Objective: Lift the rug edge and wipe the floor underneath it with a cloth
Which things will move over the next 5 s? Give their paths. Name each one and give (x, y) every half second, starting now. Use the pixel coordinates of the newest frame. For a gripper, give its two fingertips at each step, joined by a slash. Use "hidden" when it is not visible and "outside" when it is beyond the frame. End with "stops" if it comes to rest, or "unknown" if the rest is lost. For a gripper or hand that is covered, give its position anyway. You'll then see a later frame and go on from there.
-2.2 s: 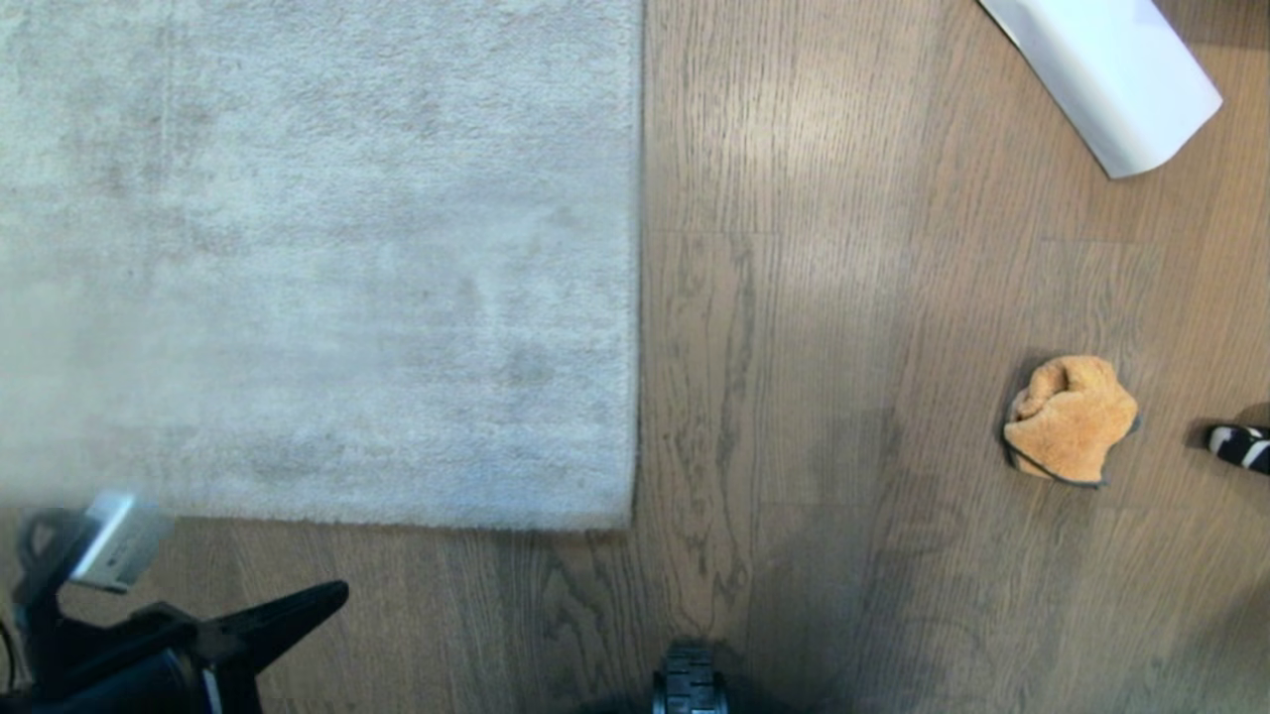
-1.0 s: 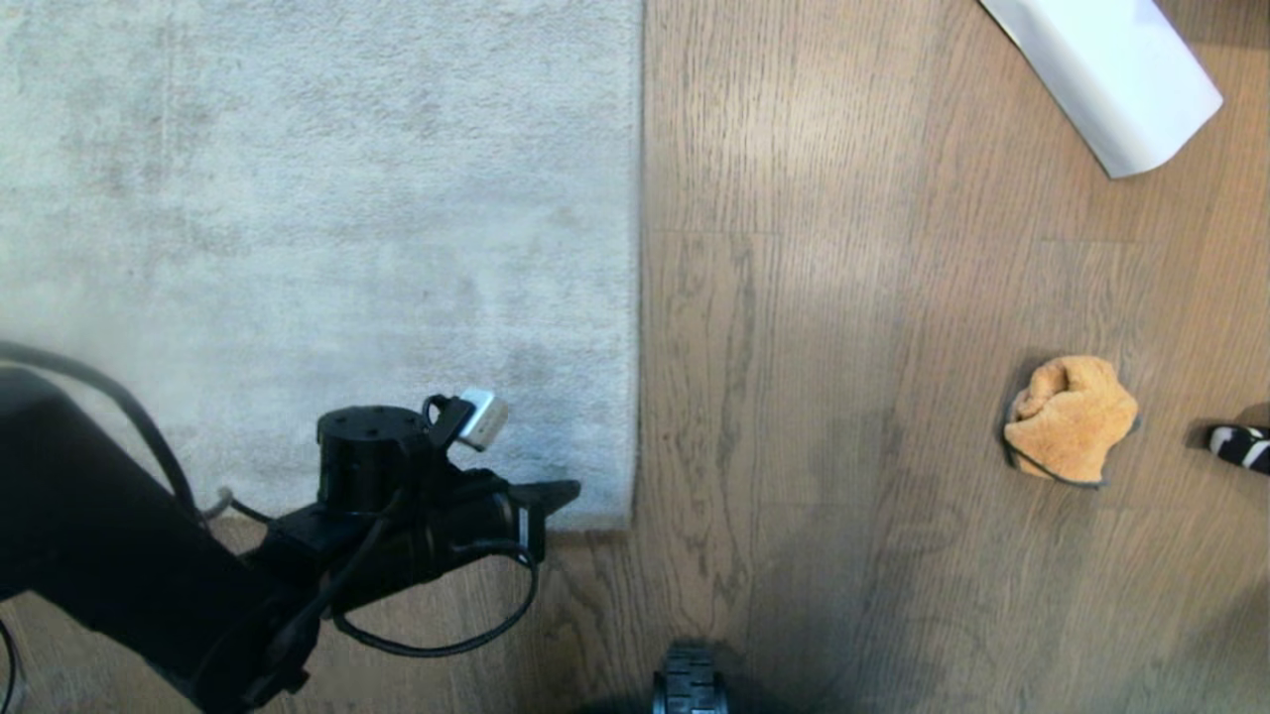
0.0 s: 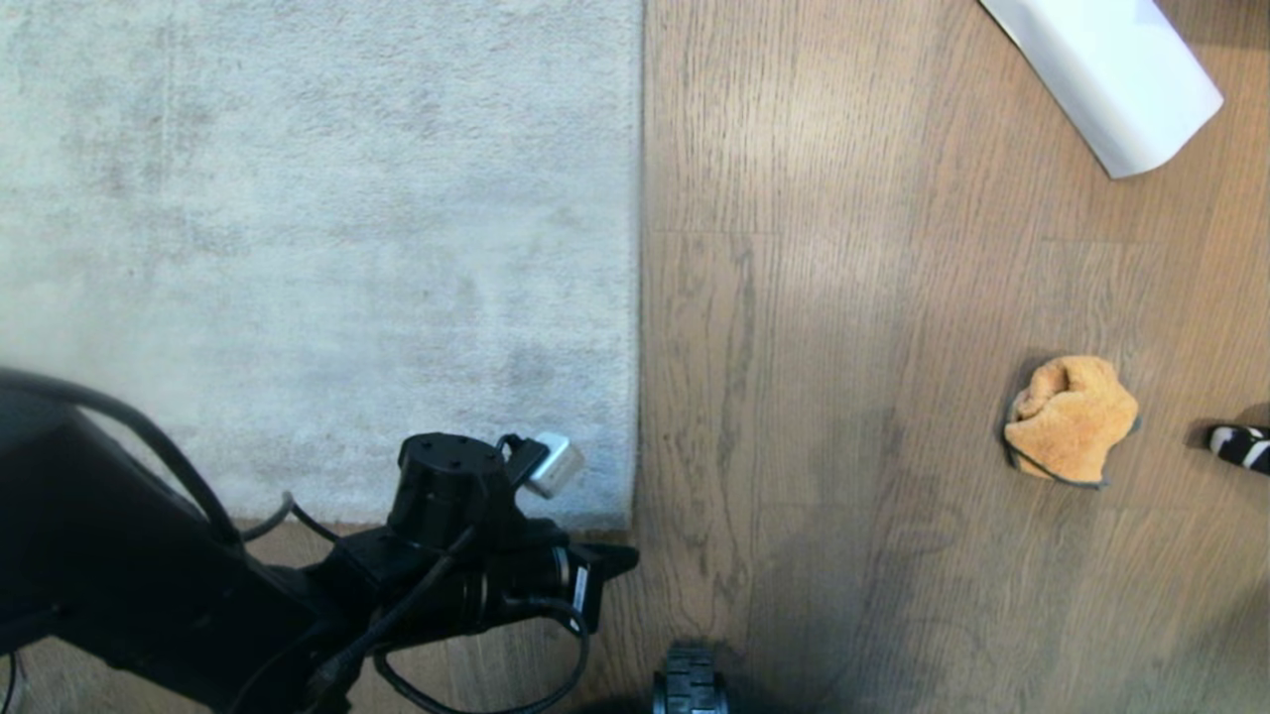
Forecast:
robot's left gripper: (636, 563)/(638, 564) (619, 588)/(621, 589) (594, 606)/(596, 607) (569, 592)/(595, 603) (558, 566)/(617, 589) (541, 552)/(611, 586) (542, 525)/(614, 563) (551, 503)/(623, 538) (564, 487)/(636, 521) stops

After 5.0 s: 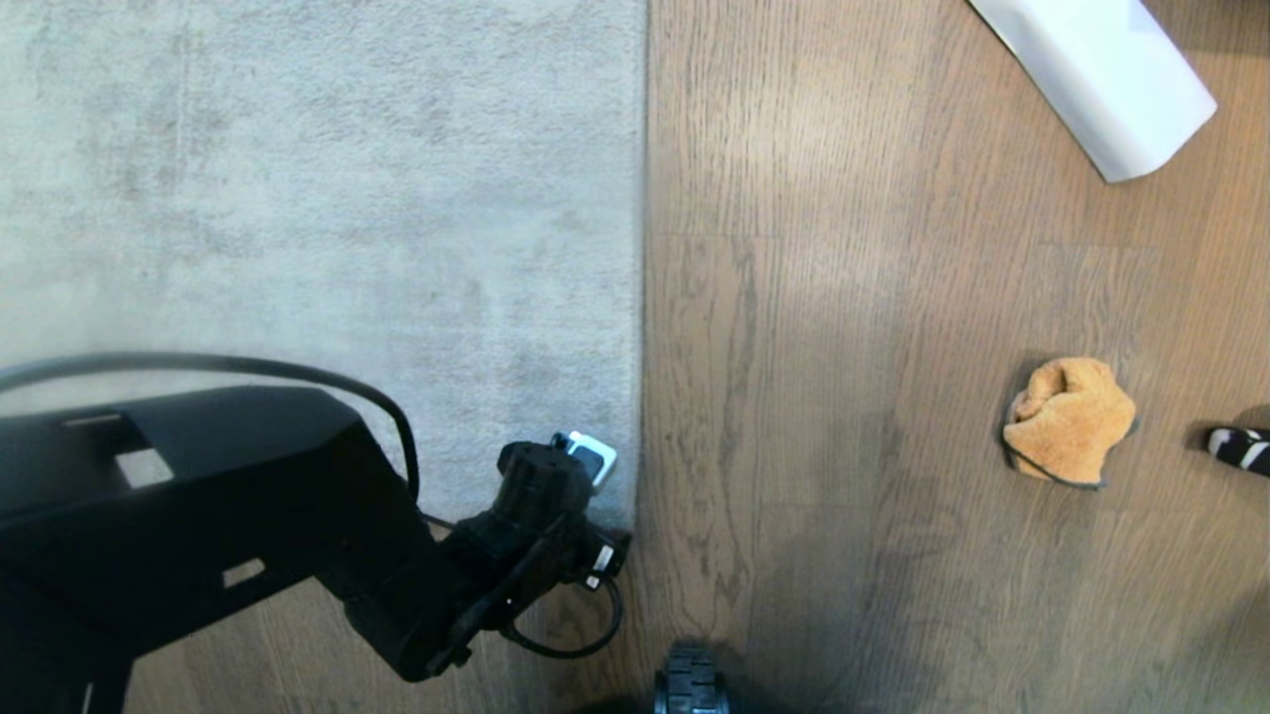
robot's left gripper: (566, 488)/(638, 528) (566, 483)/(639, 524) (561, 484)/(639, 523) (569, 516)/(648, 564) (555, 514)/(629, 568) (554, 496)/(622, 552) (562, 486)/(630, 539) (577, 478)/(645, 531) (591, 477)/(661, 535) (591, 499)/(659, 567) (588, 507)/(648, 581)

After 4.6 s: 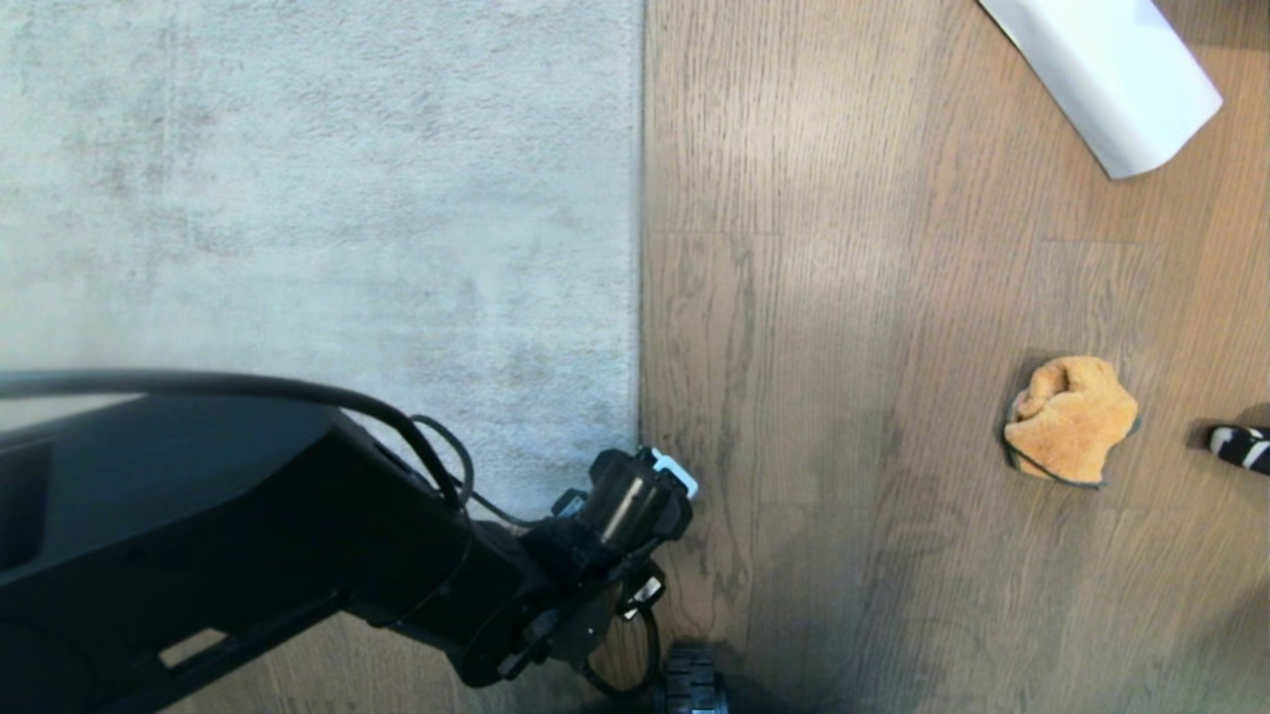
robot's left gripper: (591, 503)/(658, 571) (584, 504)/(642, 579) (580, 499)/(635, 572) (575, 490)/(627, 563) (585, 477)/(639, 544) (597, 490)/(629, 529) (609, 510)/(610, 512) (628, 496)/(629, 497) (633, 522)/(635, 523) (633, 540)/(634, 541) (622, 537)/(640, 559)

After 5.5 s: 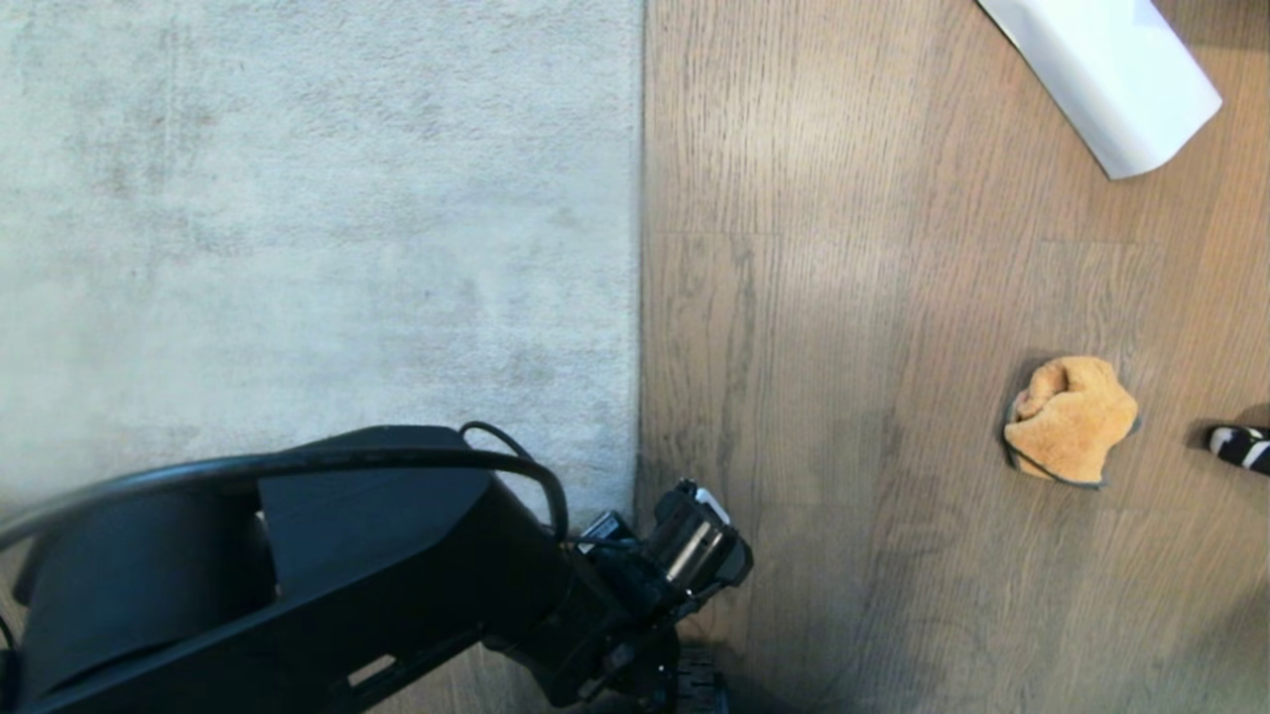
robot's left gripper: (610, 522)/(652, 573) (592, 511)/(639, 574) (582, 506)/(631, 572) (585, 489)/(633, 554) (594, 475)/(639, 541) (592, 475)/(634, 531) (594, 491)/(618, 523) (584, 489)/(603, 513) (560, 482)/(579, 504) (527, 463)/(549, 485) (489, 452)/(514, 473)

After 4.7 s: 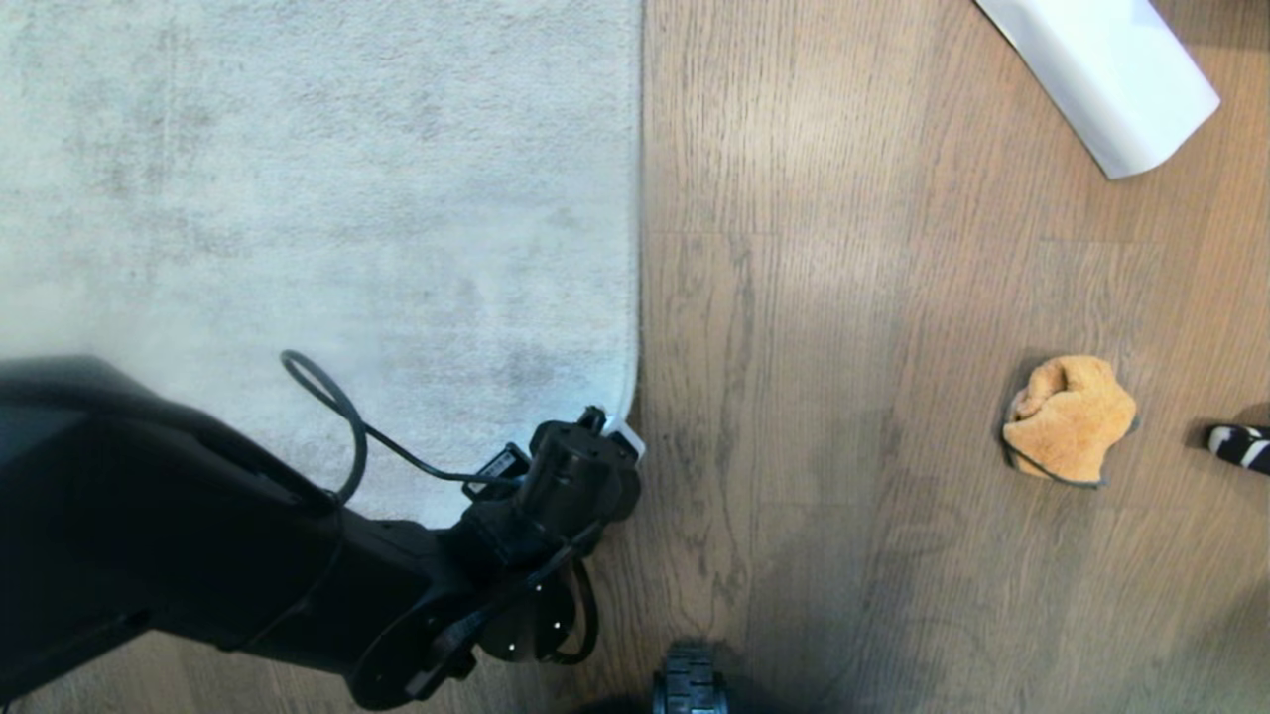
light gray rug: (315, 260) (312, 256) (306, 252) (300, 249) (293, 243) (285, 240) (274, 234) (265, 228) stops
robot's left gripper: (515, 459)/(538, 481) (474, 447)/(500, 468) (435, 433)/(464, 454) (398, 418)/(430, 437) (348, 402)/(384, 420) (308, 380)/(349, 397) (219, 357)/(268, 371) (144, 308)/(202, 319) (112, 258)/(175, 267) (85, 262)/(151, 268) (100, 304)/(162, 309)

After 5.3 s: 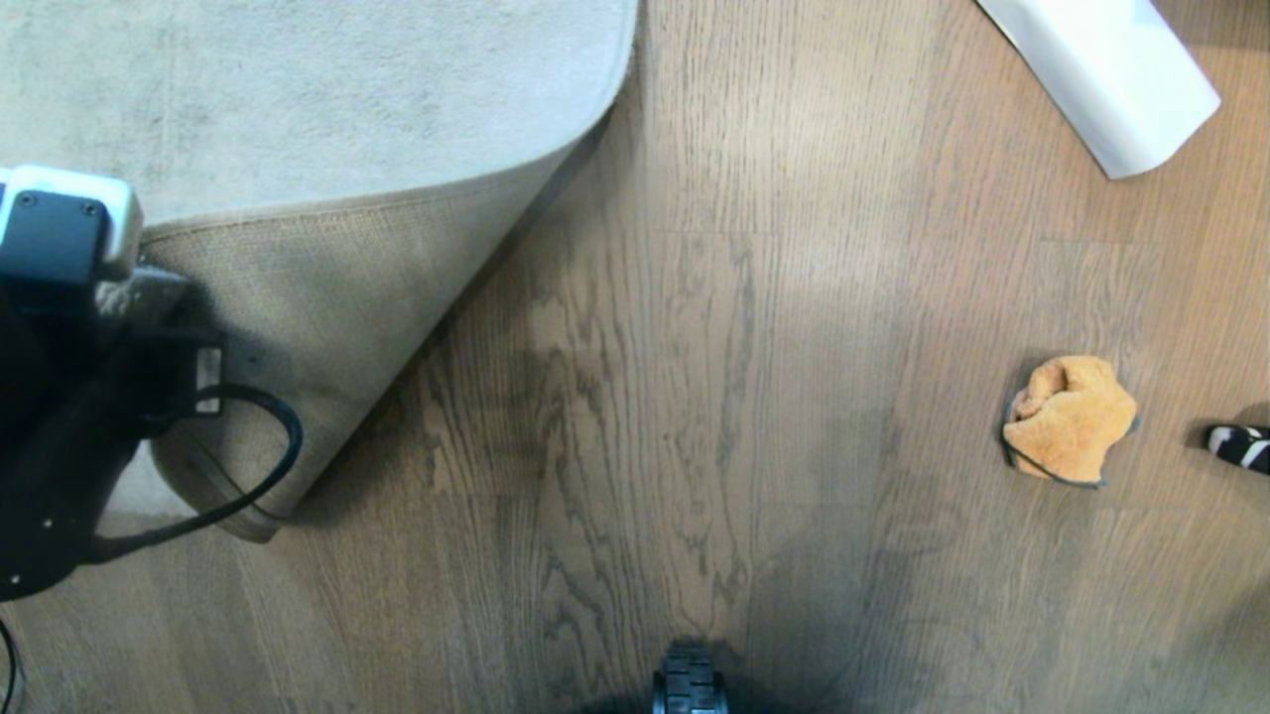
robot's left gripper: (120, 312)/(179, 316) (129, 317)/(187, 320) (145, 322)/(200, 325) (154, 326)/(209, 328) (163, 329)/(216, 332) (183, 334)/(234, 338) (205, 337)/(253, 340) (213, 345)/(260, 349) (217, 347)/(264, 351) (219, 350)/(265, 353) (227, 353)/(273, 357)
robot's right gripper: outside outside outside outside/(1237, 712) outside outside (1068, 644)/(1070, 643) (1032, 581)/(1034, 579) (1004, 555)/(1055, 536) (986, 521)/(1057, 500) (1010, 495)/(1097, 477)

